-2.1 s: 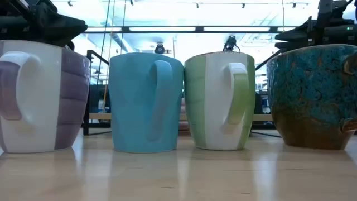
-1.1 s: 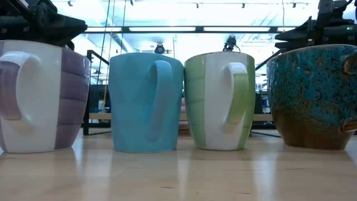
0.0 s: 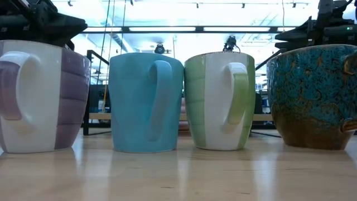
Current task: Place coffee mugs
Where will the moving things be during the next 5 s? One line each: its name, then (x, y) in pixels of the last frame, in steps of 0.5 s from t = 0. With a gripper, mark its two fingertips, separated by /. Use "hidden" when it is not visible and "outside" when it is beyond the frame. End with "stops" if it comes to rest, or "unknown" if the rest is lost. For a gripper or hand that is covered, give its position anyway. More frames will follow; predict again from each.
teal and brown glazed mug: (315, 96) (315, 96) (315, 96) (315, 96) (315, 96) (315, 96) (315, 96) (315, 96) (308, 92) (298, 87) (289, 82)
robot's left gripper: (87, 26)/(85, 23) (87, 20)/(85, 16) (89, 15)/(87, 11) (93, 22)/(91, 17) (92, 22)/(90, 13) (96, 15)/(94, 7) (112, 4)/outside stops
robot's right gripper: (274, 38)/(274, 45) (274, 38)/(274, 45) (277, 27)/(277, 34) (267, 11)/(266, 17) (237, 12)/(236, 18) (233, 26)/(230, 32) (267, 40)/(253, 49) (288, 73)/(268, 80) (285, 96)/(271, 100) (281, 98)/(276, 99) (267, 86)/(262, 87)

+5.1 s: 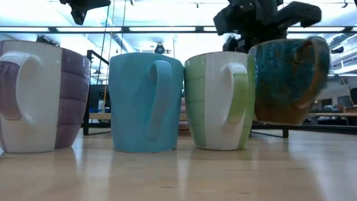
teal and brown glazed mug: (287, 81) (251, 65) (245, 72) (245, 81) (245, 83) (245, 85) stops
robot's left gripper: (112, 4)/outside (112, 5)/outside (111, 5)/outside (110, 10)/(109, 2) (110, 11)/(109, 3) (110, 11)/(109, 3) (110, 12)/(109, 4) (110, 12)/(109, 4) (108, 17)/(107, 10) (108, 19)/(108, 12) (110, 21)/(109, 14)
robot's right gripper: (262, 83)/(258, 83) (237, 68)/(235, 69) (233, 75)/(231, 76) (236, 86)/(234, 86) (237, 86)/(234, 87) (236, 82)/(231, 83) (233, 67)/(228, 69) (210, 50)/(205, 53) (203, 33)/(193, 43) (207, 49)/(198, 60) (212, 81)/(204, 89)

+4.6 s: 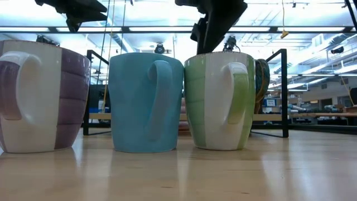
green and white mug: (220, 100) (220, 100) (222, 100) (231, 99) (232, 93) (218, 79) (205, 73) (202, 82) (203, 88) (206, 89) (207, 89)
robot's right gripper: (208, 49)/(200, 61) (215, 88)/(206, 95) (220, 107)/(212, 111) (218, 108)/(214, 110) (216, 101)/(214, 102) (204, 82)/(203, 83) (191, 78)/(190, 78) (191, 85)/(190, 85) (197, 91)/(197, 91) (203, 92)/(202, 92) (204, 92)/(203, 93)

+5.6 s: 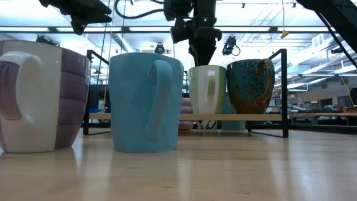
light blue mug: (146, 102) (146, 102) (146, 102) (146, 102) (146, 102) (146, 102) (146, 102) (146, 102) (136, 101) (130, 99) (144, 93)
robot's left gripper: (113, 21)/(112, 14) (111, 21)/(110, 13) (106, 19)/(103, 10) (111, 20)/(107, 11) (126, 18)/(119, 6) (140, 53)/(136, 36) (140, 81)/(142, 68) (140, 96)/(144, 85) (136, 107)/(137, 101) (139, 104)/(139, 102) (158, 72)/(158, 71)
robot's right gripper: (200, 75)/(199, 76) (183, 42)/(180, 46) (159, 16)/(158, 28) (176, 11)/(176, 18) outside/(195, 1) (206, 5)/(208, 7) (217, 2)/(218, 5) (216, 1)/(217, 4) outside outside outside

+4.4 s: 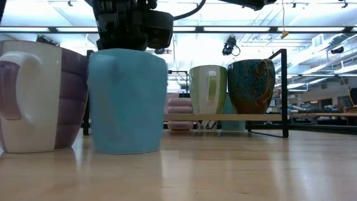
light blue mug: (128, 100) (141, 94) (155, 87) (167, 84) (169, 90) stops
robot's left gripper: (138, 105)/(138, 102) (151, 84)/(150, 83) (167, 68)/(167, 67) (173, 84)/(173, 83) (174, 87)/(174, 87) (177, 86)/(176, 85) (177, 85)/(176, 85) (161, 51)/(159, 45) (109, 52)/(103, 40) (74, 71)/(65, 65) (60, 95)/(53, 91)

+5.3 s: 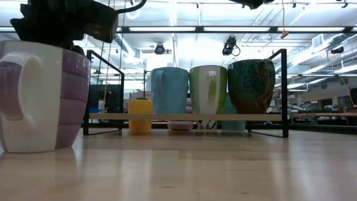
purple and white mug: (42, 96) (62, 77) (97, 68) (116, 75) (118, 87) (120, 88) stops
robot's left gripper: (59, 98)/(54, 94) (66, 91)/(65, 90) (121, 65)/(121, 65) (131, 75)/(130, 75) (125, 84)/(125, 84) (127, 87)/(126, 87) (129, 87)/(128, 87) (130, 84)/(127, 83) (137, 67)/(135, 66) (148, 72)/(147, 72) (152, 84)/(152, 84)

